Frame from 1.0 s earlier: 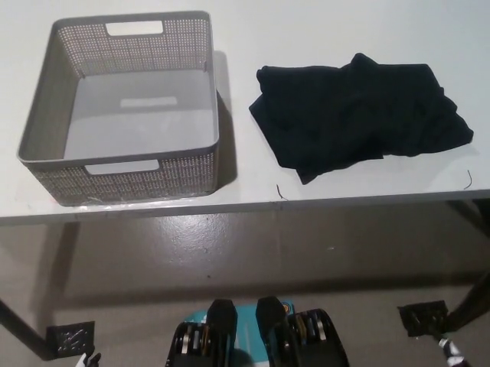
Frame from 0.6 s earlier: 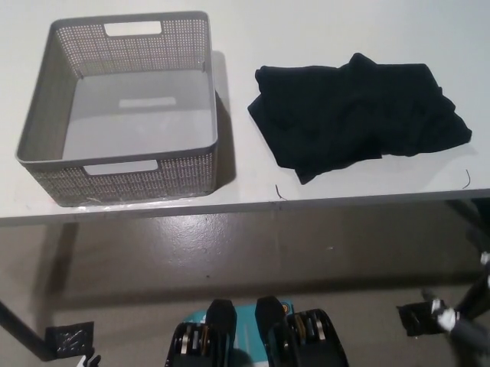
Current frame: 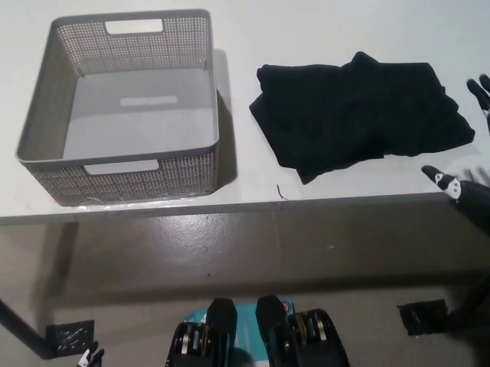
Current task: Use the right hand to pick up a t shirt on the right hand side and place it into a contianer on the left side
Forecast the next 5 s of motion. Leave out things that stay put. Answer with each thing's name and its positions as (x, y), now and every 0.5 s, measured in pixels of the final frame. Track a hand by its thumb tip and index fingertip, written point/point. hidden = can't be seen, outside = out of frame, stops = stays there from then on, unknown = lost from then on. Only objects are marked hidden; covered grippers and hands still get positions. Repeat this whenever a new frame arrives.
right robot hand: (423, 168)/(469, 81) (416, 183)/(431, 97) (400, 214)/(403, 140) (402, 208)/(400, 136) (409, 179)/(404, 103) (379, 162)/(383, 85) (354, 161)/(365, 86) (344, 173)/(354, 102) (331, 171)/(345, 103) (326, 162)/(339, 101) (325, 144)/(332, 113)
left robot hand: (107, 365)/(96, 342) (107, 365)/(97, 342) (110, 365)/(100, 343) (115, 365)/(105, 349) (117, 365)/(106, 348) (118, 365)/(114, 339) (125, 360)/(123, 333) (133, 356)/(132, 329) (137, 349)/(136, 322) stops

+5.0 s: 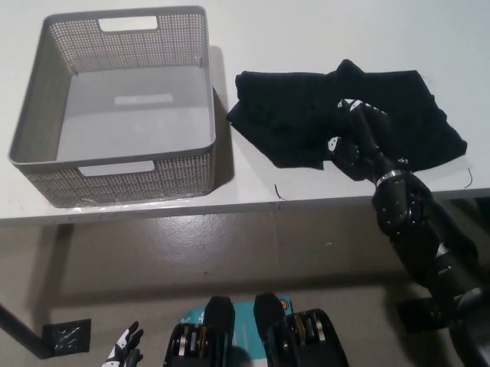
black t-shirt: (348, 119) (343, 115) (317, 56) (249, 34) (183, 51) (157, 86) (153, 122) (152, 128) stops
right robot hand: (325, 144)/(332, 113) (333, 98)/(345, 73) (323, 2)/(337, 0) outside (149, 15)/(166, 0) (144, 43)/(164, 15) (104, 57)/(137, 23) (94, 20)/(131, 5) (180, 2)/(235, 0) (292, 158)/(332, 98) (353, 323)/(377, 245)
left robot hand: (138, 350)/(137, 322) (139, 349)/(138, 321) (144, 350)/(144, 321) (162, 351)/(162, 322) (190, 362)/(190, 333) (213, 365)/(215, 334) (221, 365)/(223, 336) (217, 365)/(218, 339) (204, 365)/(204, 338) (194, 365)/(194, 336) (180, 365)/(179, 334)

